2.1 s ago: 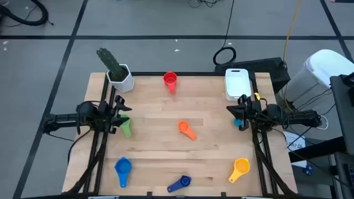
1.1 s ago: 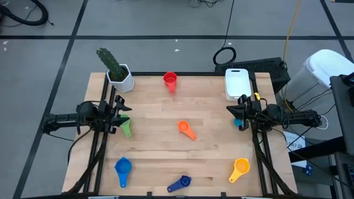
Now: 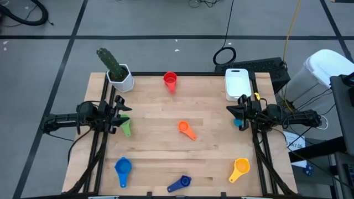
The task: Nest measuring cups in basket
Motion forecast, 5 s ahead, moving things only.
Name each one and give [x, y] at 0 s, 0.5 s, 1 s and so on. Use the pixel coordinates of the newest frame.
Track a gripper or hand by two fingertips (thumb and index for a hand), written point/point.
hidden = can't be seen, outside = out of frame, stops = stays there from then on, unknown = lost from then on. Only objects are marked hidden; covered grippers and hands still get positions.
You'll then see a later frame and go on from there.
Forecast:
robot's left gripper: [132, 110]/[130, 119] [130, 108]/[127, 117] [132, 110]/[129, 118] [138, 112]/[136, 119] [132, 100]/[132, 107] [139, 86]/[141, 94] [146, 75]/[149, 83] [152, 77]/[153, 85] [163, 78]/[162, 85] [166, 79]/[165, 86] [166, 80]/[164, 86]
robot's right gripper: [226, 108]/[226, 108] [226, 108]/[226, 108] [237, 98]/[237, 98] [237, 98]/[237, 98] [239, 88]/[240, 88] [222, 77]/[224, 75] [213, 97]/[215, 92] [209, 95]/[211, 90] [209, 98]/[211, 93] [210, 101]/[211, 96] [209, 102]/[211, 97]

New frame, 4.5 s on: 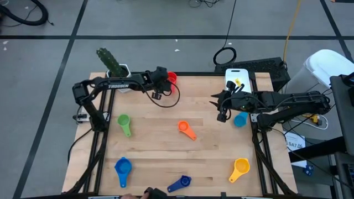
red measuring cup: [170, 82] [170, 82] [170, 82] [170, 82] [169, 88] [173, 97] [178, 106] [181, 112] [179, 108] [176, 119] [179, 121]
orange measuring cup: [186, 130] [186, 130] [186, 130] [186, 130] [186, 130] [186, 130] [186, 130] [186, 130] [186, 130] [189, 136] [192, 140]
human hand: [143, 198]/[149, 192] [144, 197]/[150, 189] [145, 196]/[151, 185] [146, 195]/[152, 184] outside outside outside outside outside outside outside
robot's left gripper: [166, 79]/[165, 86] [166, 80]/[164, 86] [167, 79]/[166, 86] [167, 82]/[165, 88] [167, 87]/[166, 91] [169, 97]/[169, 98] [175, 109]/[175, 109] [179, 114]/[179, 114] [175, 110]/[175, 110] [174, 123]/[174, 124] [178, 127]/[178, 128]
robot's right gripper: [210, 101]/[211, 96] [209, 102]/[211, 97] [209, 103]/[210, 99] [209, 104]/[210, 99] [209, 104]/[210, 99] [210, 104]/[211, 100] [212, 106]/[213, 102] [217, 106]/[219, 102] [216, 114]/[217, 109] stops

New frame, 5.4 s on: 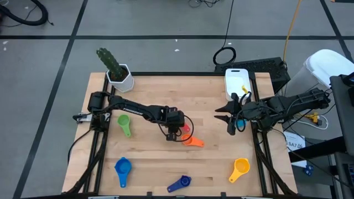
robot's left gripper: [179, 125]/[178, 130] [179, 122]/[178, 131] [167, 120]/[165, 129] [158, 125]/[159, 133] [147, 143]/[150, 149] [131, 164]/[135, 167] [115, 163]/[119, 166] [120, 166]/[124, 169] [119, 172]/[120, 177] [112, 174]/[112, 179] [117, 171]/[114, 175]
robot's right gripper: [215, 116]/[215, 111] [215, 116]/[215, 111] [215, 116]/[216, 111] [218, 118]/[219, 113] [218, 129]/[218, 124] [223, 134]/[222, 129] stops

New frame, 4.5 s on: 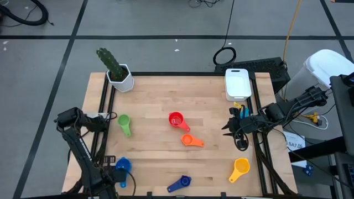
royal blue measuring cup: [123, 171] [123, 171] [124, 171] [128, 167] [139, 156] [153, 142] [166, 129] [177, 118] stops
robot's left gripper: [112, 174]/[112, 179] [117, 171]/[114, 175] [118, 169]/[116, 173] [122, 168]/[121, 170] [137, 161]/[137, 161] [158, 138]/[158, 138] [170, 124]/[170, 124] [174, 123]/[174, 124] [176, 122]/[176, 122] stops
robot's right gripper: [223, 134]/[222, 129] [223, 134]/[222, 129] [222, 134]/[221, 129] [222, 134]/[221, 129] [225, 133]/[225, 128] [236, 127]/[235, 123] [238, 128]/[237, 124] [237, 128]/[237, 123] [239, 129]/[238, 124] stops

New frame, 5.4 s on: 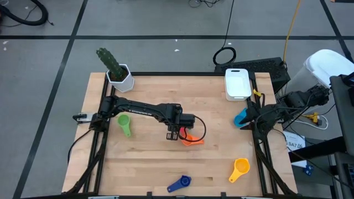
royal blue measuring cup: [179, 118] [180, 120] hidden hidden hidden hidden [175, 124] hidden hidden [174, 123] [173, 123]
robot's left gripper: [176, 121]/[176, 125] [175, 136]/[174, 140] [174, 136]/[173, 138] [179, 132]/[179, 133] [185, 125]/[185, 126] [191, 117]/[191, 118] [187, 121]/[187, 122] [187, 121]/[186, 122] [187, 129]/[186, 130] [180, 129]/[180, 129] [190, 128]/[189, 129]
robot's right gripper: [240, 129]/[239, 125] [243, 126]/[243, 121] [240, 129]/[240, 125] [232, 132]/[232, 128] [232, 132]/[231, 127] [232, 132]/[231, 127] [231, 132]/[231, 127] [232, 132]/[231, 127] [231, 132]/[231, 128] [231, 132]/[231, 127] [237, 131]/[237, 126]

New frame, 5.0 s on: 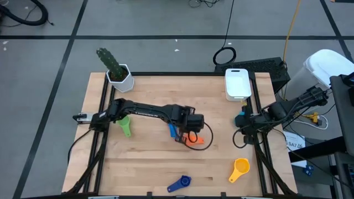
yellow measuring cup: [240, 169] [240, 169] [240, 169] [240, 169] [240, 167] [240, 165] [237, 159] [213, 140] [190, 124] [181, 118] [174, 118]
robot's left gripper: [190, 128]/[189, 129] [195, 133]/[195, 134] [187, 136]/[188, 137] [182, 141]/[182, 142] [179, 148]/[180, 149] [178, 151]/[179, 153] [177, 157]/[177, 158] [174, 163]/[175, 165] [173, 167]/[173, 168] [176, 160]/[177, 161] [178, 156]/[179, 157]
robot's right gripper: [237, 131]/[237, 126] [247, 148]/[246, 143] [242, 159]/[241, 155] [240, 162]/[239, 157] [239, 162]/[238, 158] [241, 157]/[240, 155] [232, 147]/[232, 147] [206, 126]/[206, 126] [183, 115]/[183, 115] [174, 107]/[174, 107] [170, 110]/[170, 110]

